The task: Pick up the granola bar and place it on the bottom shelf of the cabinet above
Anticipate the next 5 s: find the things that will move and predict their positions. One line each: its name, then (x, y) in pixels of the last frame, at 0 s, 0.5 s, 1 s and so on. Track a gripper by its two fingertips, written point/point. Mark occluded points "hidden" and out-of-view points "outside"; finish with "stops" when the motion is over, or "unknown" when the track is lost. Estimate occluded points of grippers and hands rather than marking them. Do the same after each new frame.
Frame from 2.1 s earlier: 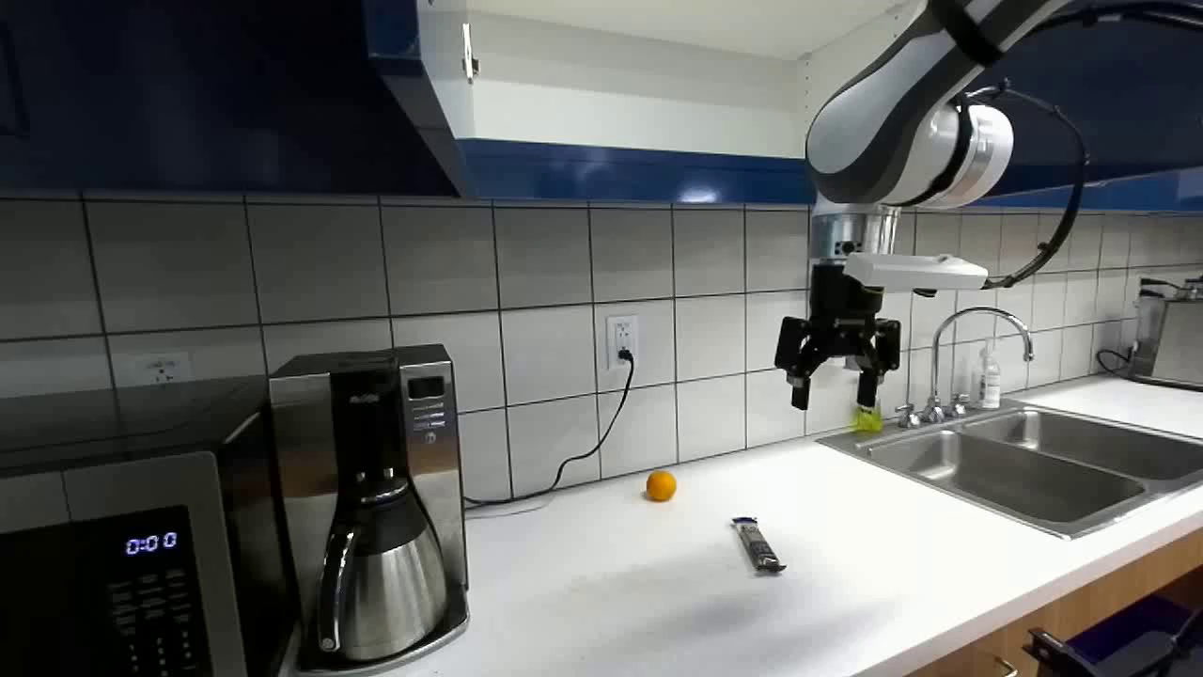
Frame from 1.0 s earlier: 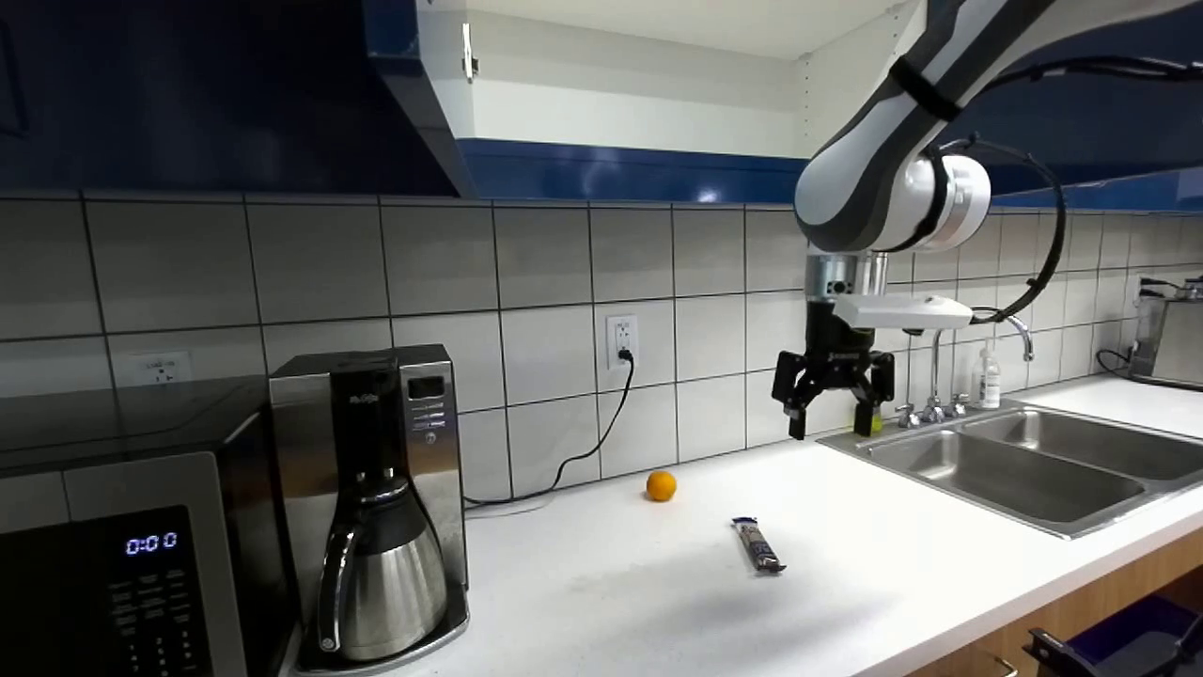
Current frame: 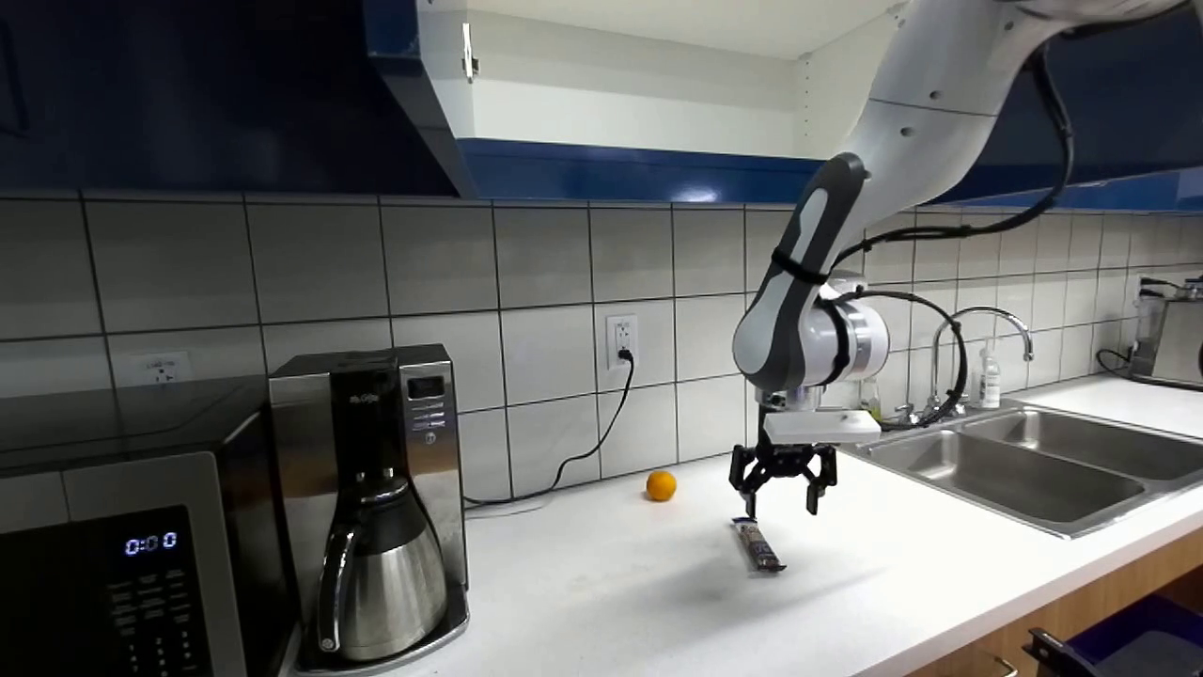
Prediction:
dark wrapped granola bar: (758, 545) (758, 545) (758, 545) (758, 545) (758, 545) (758, 545) (756, 544) (754, 542) (741, 524) (737, 506) (735, 496)
gripper: (809, 511)/(754, 516) (786, 523)/(733, 526) (779, 526)/(728, 529) (778, 534)/(728, 536) (781, 539)/(730, 542) (779, 541)/(731, 544) (762, 544)/(743, 544) (761, 543)/(742, 544) (745, 524)/(726, 525) (736, 501)/(719, 505) (734, 495)/(719, 501)

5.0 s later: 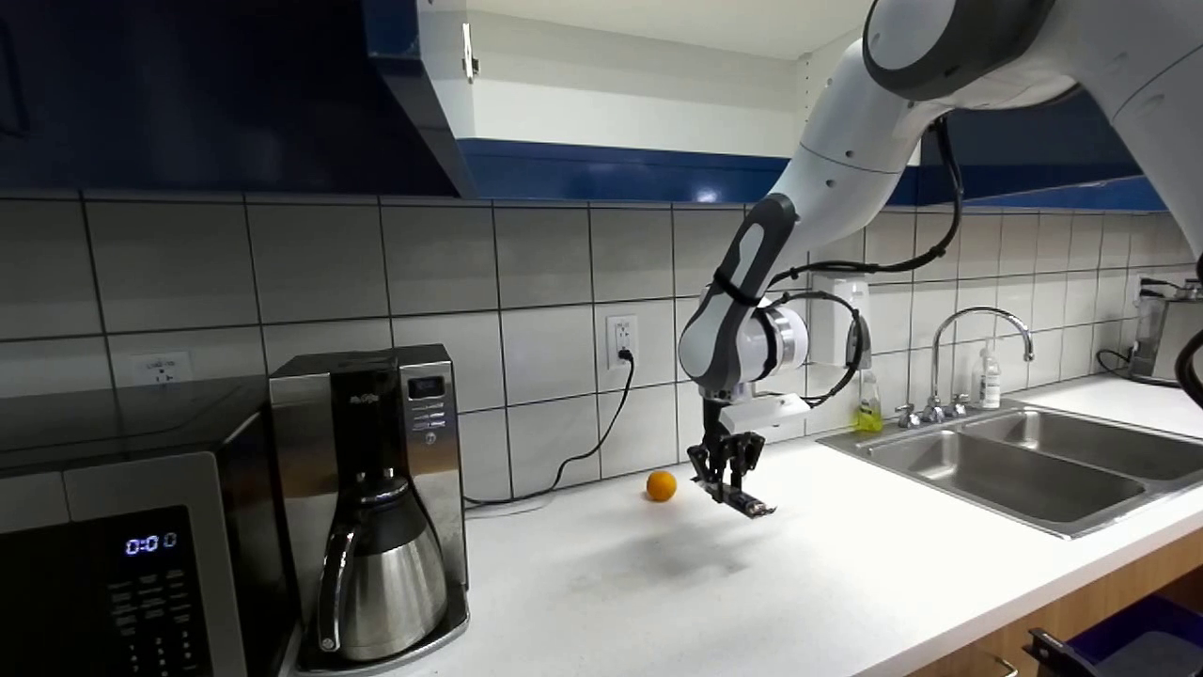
dark wrapped granola bar: (735, 496) (739, 489) (767, 487) (818, 485) (848, 456) (851, 385) (850, 308) (845, 233) (819, 167) (779, 130) (741, 121)
gripper: (734, 495)/(719, 501) (738, 488)/(723, 493) (767, 487)/(751, 493) (816, 487)/(798, 493) (848, 461)/(831, 467) (863, 393)/(845, 398) (854, 313)/(835, 316) (837, 239)/(817, 240) (814, 172)/(793, 171) (775, 137)/(752, 135) (735, 125)/(713, 123)

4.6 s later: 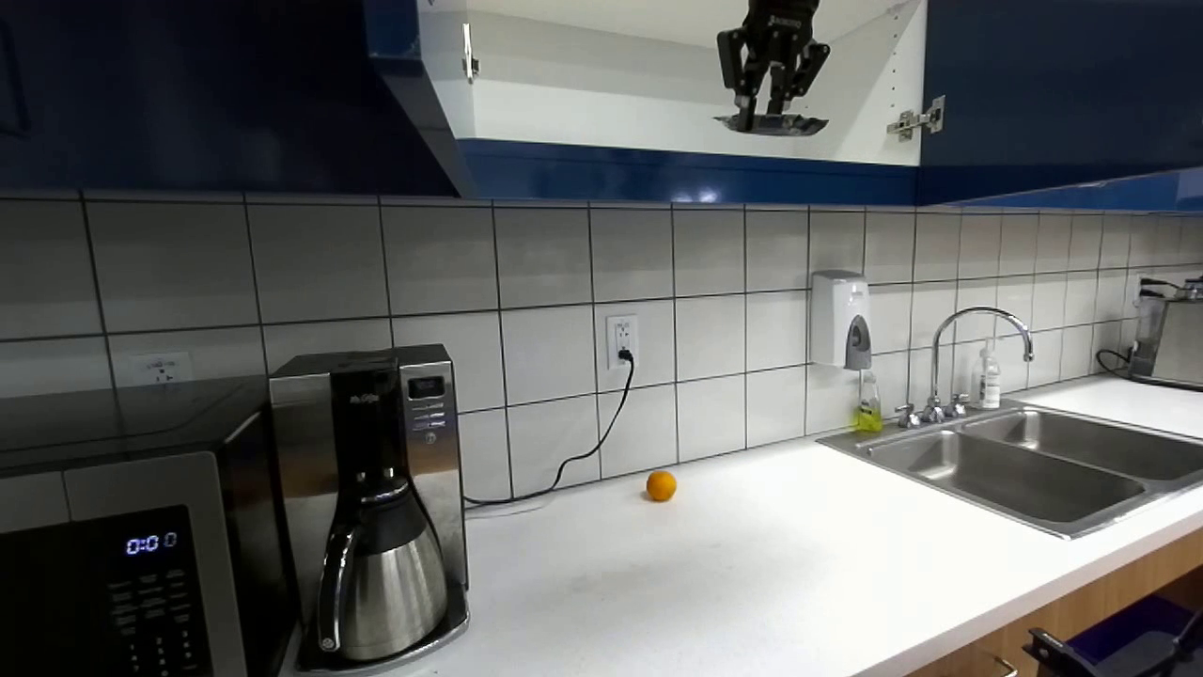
dark wrapped granola bar: (771, 124) (733, 120) (695, 116) (667, 120) (656, 131) (652, 140) stops
gripper: (767, 133)/(745, 131) (728, 124)/(706, 122) (695, 119)/(674, 117) (669, 122)/(649, 119) (659, 136)/(640, 133) (653, 143)/(634, 141) (661, 154)/(623, 149) (667, 148)/(617, 141) (673, 131)/(623, 122) (690, 112)/(638, 101) (719, 102)/(665, 88)

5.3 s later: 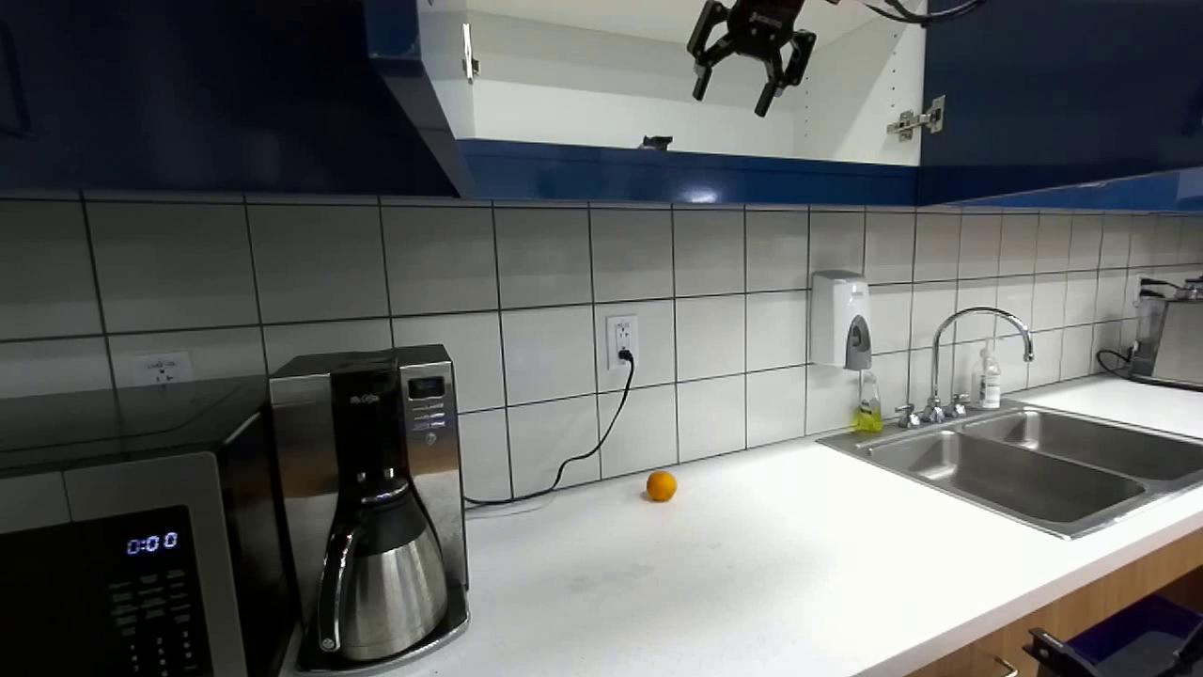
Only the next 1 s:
gripper: (756, 113)/(700, 99) (814, 173)/(756, 165) (837, 262)/(780, 260)

